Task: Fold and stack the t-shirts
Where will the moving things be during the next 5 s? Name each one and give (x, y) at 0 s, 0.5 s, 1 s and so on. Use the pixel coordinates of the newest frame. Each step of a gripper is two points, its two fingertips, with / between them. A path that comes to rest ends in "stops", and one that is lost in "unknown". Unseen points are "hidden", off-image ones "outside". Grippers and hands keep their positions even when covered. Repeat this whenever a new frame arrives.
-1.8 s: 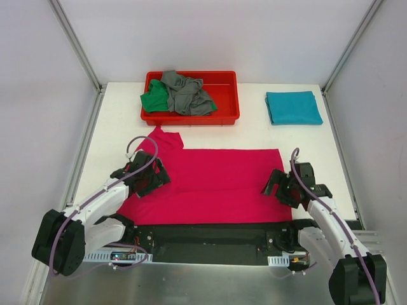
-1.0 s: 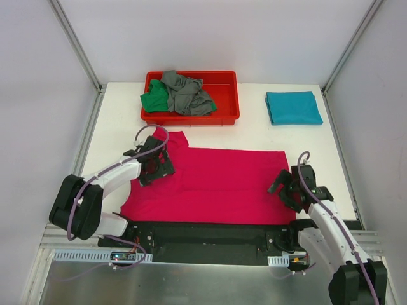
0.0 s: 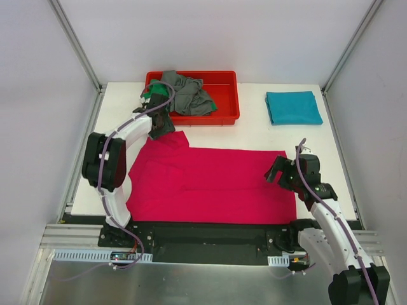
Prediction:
robot's left gripper: (160, 137)/(170, 132) (164, 136)/(168, 134) (167, 135)/(167, 135) (166, 140)/(166, 140) (167, 135)/(167, 135) (169, 133)/(169, 133) (169, 132)/(169, 132) (171, 122)/(171, 122) (170, 130)/(170, 130) (165, 149)/(165, 149) (156, 160)/(156, 160)
robot's right gripper: (265, 174)/(284, 181) (265, 173)/(284, 180) (265, 173)/(284, 180) (272, 147)/(292, 155) (279, 145)/(292, 150) (280, 149)/(287, 152) (281, 152)/(284, 153) (282, 150)/(282, 150) (280, 149)/(280, 149) (278, 155)/(278, 155) (279, 155)/(279, 155)

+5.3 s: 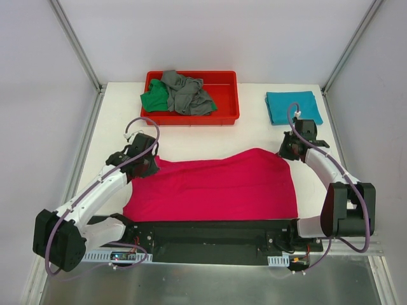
magenta t-shirt: (211, 189) (211, 191) (211, 192) (211, 193) (210, 195) (210, 195) (210, 196) (210, 196) (212, 191) (215, 181) (217, 173)
robot's left gripper: (154, 170)/(154, 170) (151, 178)/(151, 178) (152, 183)/(152, 183) (155, 189)/(155, 189) (154, 200)/(154, 200) (156, 204)/(159, 204) (149, 199)/(171, 194) (154, 182)/(175, 176) (152, 184)/(170, 174) (161, 163)/(178, 154) (142, 181)/(160, 170)
robot's right gripper: (279, 154)/(279, 154) (278, 155)/(278, 155) (280, 152)/(280, 152) (280, 153)/(280, 153) (282, 161)/(282, 161) (285, 168)/(287, 169) (284, 168)/(302, 175) (260, 170)/(277, 177) (266, 165)/(284, 174) (273, 149)/(290, 158) (207, 178)/(220, 165)

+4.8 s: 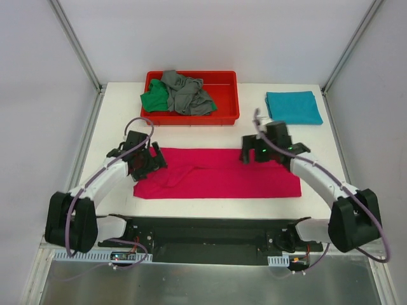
robot's left gripper: (148, 176)/(166, 167) (138, 187)/(154, 173) (140, 186)/(155, 172) (139, 186)/(154, 172) (139, 186)/(154, 172) (139, 186)/(154, 172) (138, 186)/(153, 172) (138, 180)/(151, 165) (149, 173)/(156, 165) (153, 169)/(153, 169) (152, 171)/(152, 171)
robot's right gripper: (240, 158)/(258, 155) (173, 188)/(179, 175) (164, 188)/(167, 180) (167, 185)/(167, 184) (171, 186)/(171, 186) (177, 189)/(177, 189) (184, 188)/(184, 187) (183, 184)/(191, 175) (174, 179)/(183, 172) (186, 175)/(188, 174) (194, 175)/(195, 175)

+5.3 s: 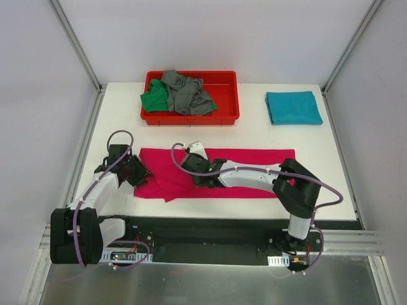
magenta t-shirt: (217, 174) (217, 174) (217, 174) (216, 171) (194, 173) (185, 175) (185, 175) (181, 172) (174, 167) (169, 164) (168, 163)
robot's left gripper: (148, 180)/(153, 175) (141, 175)/(155, 161) (152, 169)/(155, 166) (150, 160)/(150, 160) (134, 145)/(135, 145) (114, 136)/(127, 120) (144, 171)/(159, 159) (143, 171)/(159, 158) (135, 154)/(148, 140) (127, 144)/(140, 130) (181, 171)/(200, 172)
robot's right gripper: (200, 179)/(207, 176) (214, 175)/(235, 169) (254, 172)/(276, 177) (248, 182)/(268, 186) (220, 198)/(238, 196) (227, 187)/(246, 186) (253, 187)/(270, 193) (247, 187)/(256, 191) (236, 198)/(246, 200) (229, 203)/(244, 202) (240, 185)/(259, 189)

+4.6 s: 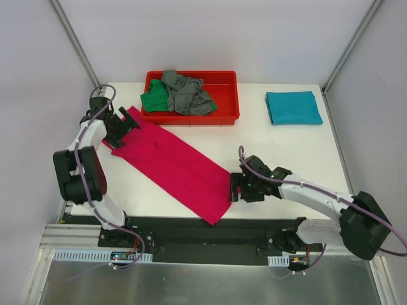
magenta t-shirt: (168, 163) (169, 163) (169, 163) (169, 163) (169, 163) (169, 164) (177, 169) (189, 175) (186, 175) (179, 172) (177, 169)
robot's left gripper: (127, 143)/(141, 128) (188, 183)/(206, 187) (212, 214)/(224, 222) (213, 217)/(222, 222) (213, 215)/(215, 217) (213, 214)/(213, 214) (228, 216)/(228, 216) (257, 211)/(257, 211) (238, 204)/(238, 204) (207, 189)/(207, 189) (191, 182)/(191, 182)
robot's right gripper: (229, 200)/(246, 200) (240, 185)/(259, 189) (234, 188)/(251, 193) (231, 189)/(248, 194) (230, 186)/(246, 192) (230, 188)/(236, 190) (241, 187)/(241, 187) (269, 186)/(269, 186) (255, 180)/(255, 180) (224, 160)/(224, 160) (208, 150)/(208, 150)

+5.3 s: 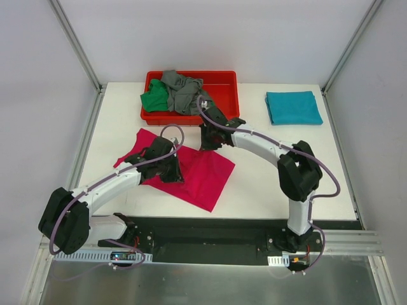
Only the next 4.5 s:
magenta t-shirt: (176, 168) (176, 168) (176, 168) (175, 168) (174, 168) (174, 168) (174, 168) (174, 168) (174, 168) (183, 173)
robot's left gripper: (184, 180)/(184, 180) (168, 183)/(182, 181) (172, 174)/(191, 171) (176, 183)/(195, 180) (184, 180)/(204, 182) (204, 201)/(215, 205) (210, 208)/(215, 210) (208, 207)/(212, 209) (208, 208)/(208, 208) (218, 213)/(218, 213)
robot's right gripper: (203, 149)/(203, 149) (194, 150)/(204, 149) (204, 154)/(223, 152) (217, 164)/(236, 167) (221, 163)/(234, 166) (223, 167)/(230, 169) (226, 168)/(229, 169) (225, 170)/(227, 171) (225, 173)/(225, 173) (235, 168)/(235, 168)

